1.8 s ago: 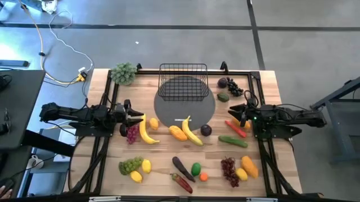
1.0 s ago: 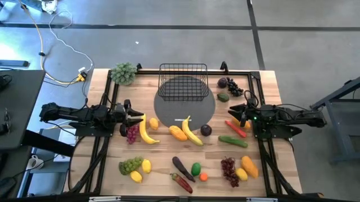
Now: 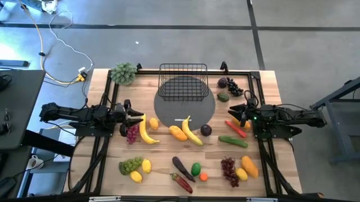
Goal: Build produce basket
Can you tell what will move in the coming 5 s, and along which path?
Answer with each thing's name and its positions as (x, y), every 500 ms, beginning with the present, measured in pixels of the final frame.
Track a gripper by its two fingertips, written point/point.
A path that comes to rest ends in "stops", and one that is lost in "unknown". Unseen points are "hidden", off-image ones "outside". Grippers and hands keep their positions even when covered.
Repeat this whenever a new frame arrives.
robot's right gripper: (228, 111)/(229, 108) (228, 111)/(229, 108) (228, 111)/(229, 108) (228, 111)/(229, 108) (228, 111)/(229, 108) (227, 116)/(229, 110) (225, 117)/(228, 109) (220, 122)/(222, 109) (214, 126)/(216, 112) (207, 132)/(208, 118) (204, 134)/(206, 121)

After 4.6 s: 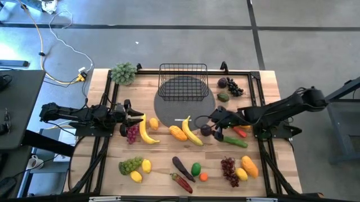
dark purple plum: (206, 130) (206, 130) (202, 128) (198, 125) (193, 122) (188, 100) (193, 78) (197, 72) (196, 76) stops
robot's right gripper: (206, 132)/(208, 119) (204, 134)/(206, 121) (203, 134)/(205, 124) (201, 133)/(204, 126) (189, 125)/(192, 117) (183, 101)/(187, 94) (191, 76)/(197, 70) (192, 76)/(198, 71) (191, 80)/(196, 75) stops

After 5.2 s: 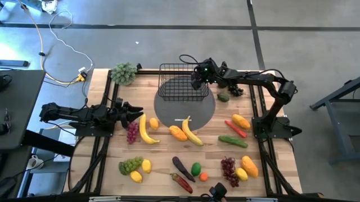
dark purple plum: (196, 76) (193, 78) (189, 79) (185, 81) (182, 85) stops
robot's left gripper: (143, 109)/(143, 113) (143, 109)/(143, 113) (143, 109)/(143, 113) (143, 109)/(143, 113) (140, 102)/(140, 107) (138, 98)/(138, 106) (149, 96)/(150, 108) (167, 98)/(168, 109) (175, 113)/(174, 123) (178, 116)/(178, 125) (179, 119)/(178, 129)
robot's right gripper: (191, 79)/(198, 74) (191, 79)/(199, 74) (191, 79)/(199, 74) (191, 79)/(200, 72) (192, 73)/(201, 66) (191, 76)/(200, 69) (193, 78)/(203, 70) (194, 79)/(204, 71) (196, 82)/(206, 74) (196, 82)/(207, 75) (197, 84)/(208, 77)

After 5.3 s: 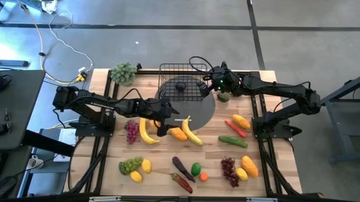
orange papaya: (178, 133) (178, 133) (178, 133) (178, 133) (178, 133) (177, 125) (172, 100) (167, 77) (167, 71) (169, 75) (171, 77)
robot's left gripper: (179, 114)/(178, 127) (179, 114)/(179, 127) (180, 125)/(178, 137) (179, 127)/(176, 139) (177, 129)/(176, 138) (175, 121)/(174, 129) (168, 96)/(171, 104) (163, 72)/(169, 77) (163, 70)/(169, 75) (165, 76)/(171, 80) (166, 77)/(172, 82)
robot's right gripper: (197, 84)/(208, 77) (198, 84)/(208, 77) (198, 85)/(209, 78) (198, 85)/(209, 78) (198, 85)/(209, 78) (199, 85)/(210, 79) (199, 85)/(210, 79) (201, 81)/(213, 75) (205, 75)/(218, 70) stops

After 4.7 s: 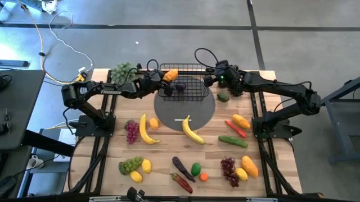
orange papaya: (169, 76) (173, 79) (176, 84) stops
robot's left gripper: (165, 76)/(171, 81) (165, 77)/(173, 82) (165, 76)/(173, 82) (168, 75)/(175, 83) (165, 76)/(171, 84) (162, 81)/(168, 89) (163, 87)/(168, 96) stops
robot's right gripper: (206, 73)/(219, 68) (207, 74)/(220, 69) (208, 79)/(220, 74) (214, 92)/(226, 87) (217, 111)/(229, 105) (220, 127)/(232, 121) (228, 148)/(240, 142) (235, 168)/(247, 159) (236, 178)/(246, 170) stops

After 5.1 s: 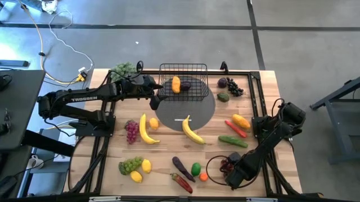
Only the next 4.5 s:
yellow lemon: (241, 174) hidden hidden hidden hidden (222, 145) (208, 119) (197, 94) (202, 80) (200, 81)
robot's right gripper: (237, 177)/(246, 172) (237, 178)/(246, 173) (238, 177)/(245, 173) (238, 176)/(242, 174) (235, 170)/(240, 168) (218, 148)/(222, 147) (205, 121)/(208, 118) (197, 96)/(200, 93) (203, 81)/(206, 79) (199, 83)/(202, 81)

